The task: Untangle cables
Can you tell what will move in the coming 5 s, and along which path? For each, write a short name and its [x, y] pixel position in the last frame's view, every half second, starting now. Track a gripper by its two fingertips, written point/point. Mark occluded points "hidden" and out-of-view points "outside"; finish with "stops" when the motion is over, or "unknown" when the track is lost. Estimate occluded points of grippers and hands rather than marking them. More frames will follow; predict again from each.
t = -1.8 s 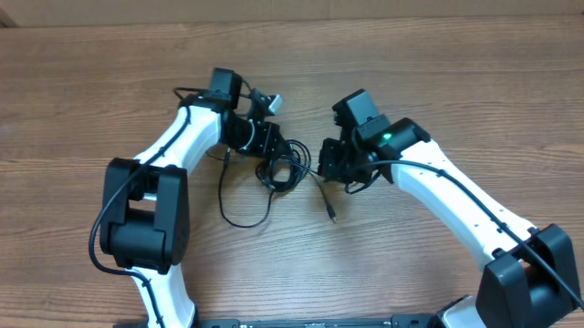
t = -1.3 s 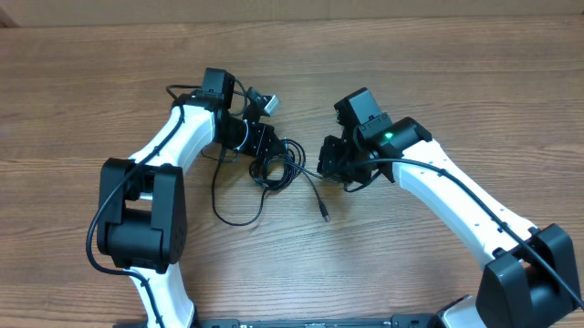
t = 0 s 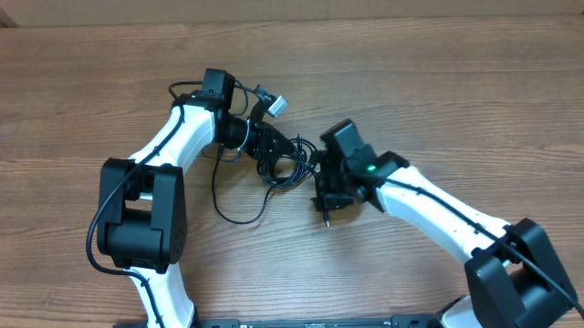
robot's left gripper: [294, 148]/[294, 148] [296, 146]/[296, 146] [296, 146]/[296, 146] [297, 146]/[297, 146] [298, 145]/[298, 145] [301, 147]/[301, 147] [294, 147]/[306, 152] [273, 146]/[289, 150] [269, 158]/[280, 163] [273, 162]/[279, 165] [274, 163]/[274, 163]
robot's right gripper: [313, 167]/[315, 198] [312, 165]/[314, 192] [318, 167]/[319, 185] [314, 170]/[314, 170] [308, 169]/[308, 169] [305, 171]/[305, 171] [307, 176]/[307, 176] stops

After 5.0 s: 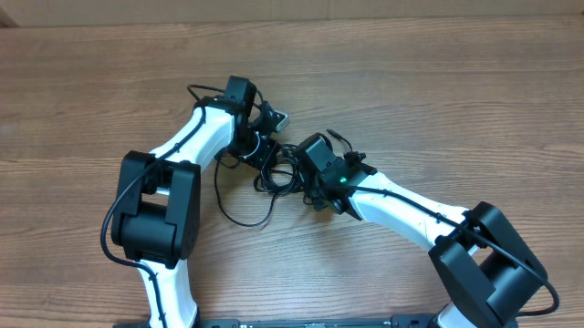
tangled black cables: [278, 176] [281, 174] [284, 173] [286, 174] [284, 177] [284, 177] [287, 173] [291, 168] [296, 165] stops
robot's left gripper: [274, 163]/[274, 163] [281, 160]/[281, 160] [283, 160]/[283, 160] [288, 159]/[288, 159] [289, 157]/[289, 157] [292, 154]/[292, 154] [293, 150]/[293, 150] [293, 149]/[293, 149] [295, 150]/[296, 150] stops
robot's right gripper: [308, 178]/[308, 178] [306, 162]/[312, 183] [322, 166]/[326, 184] [322, 171]/[322, 171] [309, 168]/[309, 168] [304, 165]/[311, 170] [282, 159]/[297, 164] [279, 179]/[295, 184] [285, 178]/[301, 186] [283, 180]/[299, 188] [301, 173]/[301, 173]

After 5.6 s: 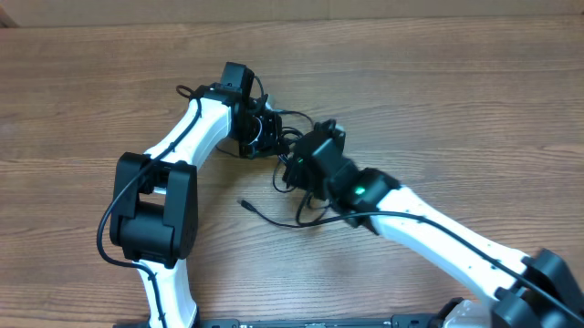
tangled black cables: [292, 165] [291, 164] [296, 168] [297, 169] [299, 178] [304, 181] stops
robot's left gripper: [288, 149]/[288, 149] [291, 149]/[291, 149] [297, 150]/[297, 150] [298, 150]/[298, 150] [300, 163]/[300, 163] [306, 165]/[306, 165] stops
robot's right gripper: [292, 162]/[292, 162] [291, 150]/[291, 150] [313, 161]/[316, 163] [314, 179]/[330, 186] [337, 156]/[358, 169] [352, 147]/[369, 166] [350, 141]/[358, 153] [350, 145]/[357, 153] [353, 150]/[353, 150] [348, 150]/[360, 162] [337, 154]/[347, 167]

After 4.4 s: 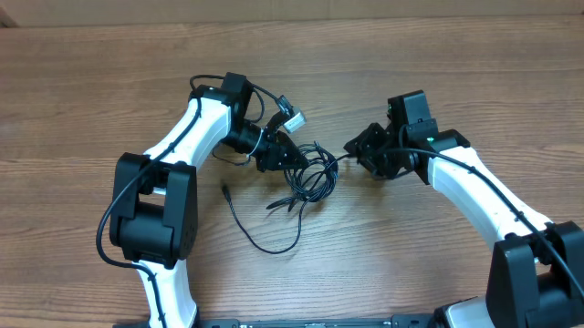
tangled black cables: [305, 180] [305, 180] [305, 180] [305, 180] [305, 179] [307, 176] [305, 176] [304, 175] [302, 172] [297, 166] [297, 165]
robot's left gripper: [308, 164]/[308, 164] [308, 164]/[308, 164] [308, 164]/[308, 164] [308, 164]/[308, 164] [308, 163]/[308, 163] [309, 159]/[309, 159] [309, 159]/[309, 159] [309, 158]/[309, 158] [308, 152]/[309, 152] [299, 150]/[299, 150] [298, 150]/[298, 150]
robot's right gripper: [348, 149]/[359, 160] [337, 154]/[349, 167] [347, 155]/[352, 162] [350, 157]/[352, 159] [351, 157]/[351, 157] [344, 147]/[344, 147] [339, 150]/[339, 150] [332, 149]/[338, 152] [306, 139]/[344, 148] [284, 182]/[325, 187] [280, 196]/[315, 203]

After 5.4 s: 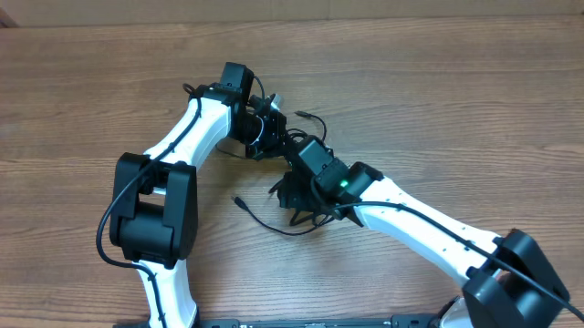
robot's right gripper: [283, 193]/[308, 199] [288, 205]/[288, 205] [298, 168]/[298, 168] [327, 184]/[330, 186] [301, 182]/[312, 188] [251, 187]/[258, 190] [272, 196]/[275, 197] [276, 183]/[291, 191] [278, 181]/[279, 182] [272, 170]/[272, 170] [285, 151]/[285, 151]

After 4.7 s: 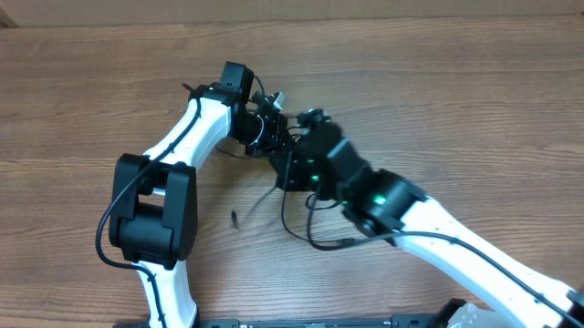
tangled black cables: [292, 169] [297, 174] [302, 177] [306, 185] [304, 190] [301, 190] [300, 191] [290, 190] [282, 188] [276, 186] [270, 186]
robot's left gripper: [298, 149]/[299, 149] [301, 145]/[301, 145] [289, 142]/[289, 143] [300, 145]/[300, 145] [298, 143]/[298, 143] [295, 143]/[295, 143] [294, 144]/[294, 144] [294, 144]/[294, 144] [286, 140]/[286, 140] [282, 138]/[282, 138] [273, 137]/[286, 140]
robot's right gripper: [275, 158]/[275, 158] [286, 147]/[286, 147] [323, 158]/[323, 158] [355, 171]/[355, 171] [340, 179]/[345, 181] [330, 178]/[355, 188] [325, 181]/[345, 191] [269, 212]/[297, 215] [266, 217]/[266, 217] [266, 199]/[267, 199] [276, 194]/[313, 200]

